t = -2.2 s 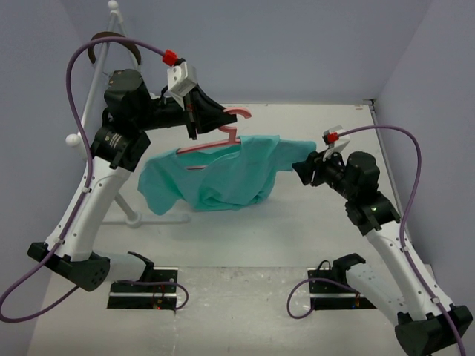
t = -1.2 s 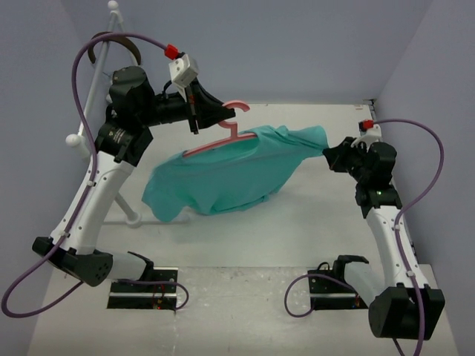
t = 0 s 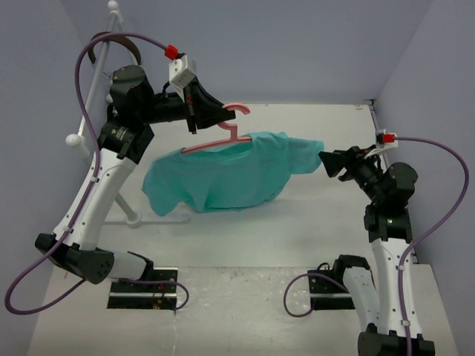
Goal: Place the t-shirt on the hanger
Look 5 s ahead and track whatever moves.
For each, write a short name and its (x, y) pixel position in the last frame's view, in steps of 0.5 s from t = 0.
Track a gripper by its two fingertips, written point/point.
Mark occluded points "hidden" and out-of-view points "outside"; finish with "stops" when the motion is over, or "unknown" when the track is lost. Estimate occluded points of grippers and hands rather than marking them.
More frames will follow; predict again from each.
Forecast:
teal t-shirt: (225, 172) (225, 173) (225, 172) (226, 171) (238, 170) (240, 168) (258, 177) (260, 172) (261, 173) (256, 171) (252, 167)
pink plastic hanger: (232, 144) (232, 144) (232, 143) (234, 142) (239, 141) (240, 140) (256, 152) (249, 143) (248, 143) (242, 140) (238, 137)
robot's left gripper: (235, 113)/(235, 113) (236, 113)/(236, 113) (235, 112)/(236, 113) (236, 111)/(236, 112) (233, 110)/(233, 110) (234, 112)/(234, 112) (249, 129)/(250, 129) (237, 120)/(237, 120) (235, 120)/(235, 120) (232, 119)/(232, 119) (226, 112)/(226, 112)
robot's right gripper: (321, 152)/(333, 151) (315, 154)/(316, 154) (311, 155)/(322, 153) (309, 159)/(311, 159) (333, 148)/(333, 148) (330, 144)/(330, 144) (330, 130)/(330, 130) (350, 142)/(350, 142) (357, 148)/(357, 148) (350, 153)/(350, 153) (352, 151)/(352, 151)

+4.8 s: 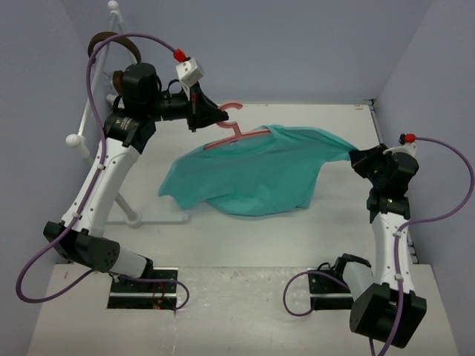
teal t-shirt: (252, 170) (248, 145) (230, 96) (229, 124) (232, 150) (231, 148) (229, 154) (213, 155) (187, 159) (162, 166) (141, 165)
pink plastic hanger: (238, 139) (231, 110) (202, 54) (208, 83) (216, 110) (211, 109) (198, 114) (180, 117) (157, 113) (133, 119) (110, 123)
robot's left gripper: (227, 114)/(227, 114) (220, 99)/(220, 99) (172, 20)/(173, 20) (210, 98)/(210, 98) (199, 93)/(199, 93) (195, 93)/(196, 93) (192, 86)/(212, 82) (172, 80)/(203, 100) (64, 141)/(95, 175) (64, 146)/(96, 175) (60, 152)/(93, 178)
robot's right gripper: (352, 152)/(352, 152) (335, 143)/(345, 149) (272, 162)/(287, 151) (212, 176)/(236, 164) (218, 167)/(238, 161) (221, 156)/(228, 153) (223, 156)/(224, 156) (226, 161)/(226, 161) (202, 135)/(202, 135) (187, 152)/(187, 152) (154, 137)/(154, 137)

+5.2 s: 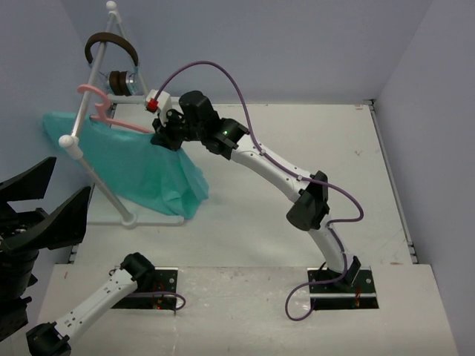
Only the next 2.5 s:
robot's left gripper: (52, 156)/(85, 183) (60, 160)/(94, 183) (78, 158)/(114, 172) (78, 157)/(114, 168) (90, 173)/(127, 176) (65, 194)/(100, 186)
robot's right gripper: (152, 141)/(152, 141) (150, 143)/(150, 143) (153, 140)/(153, 140) (158, 149)/(172, 130) (275, 141)/(304, 133) (348, 186)/(377, 189)

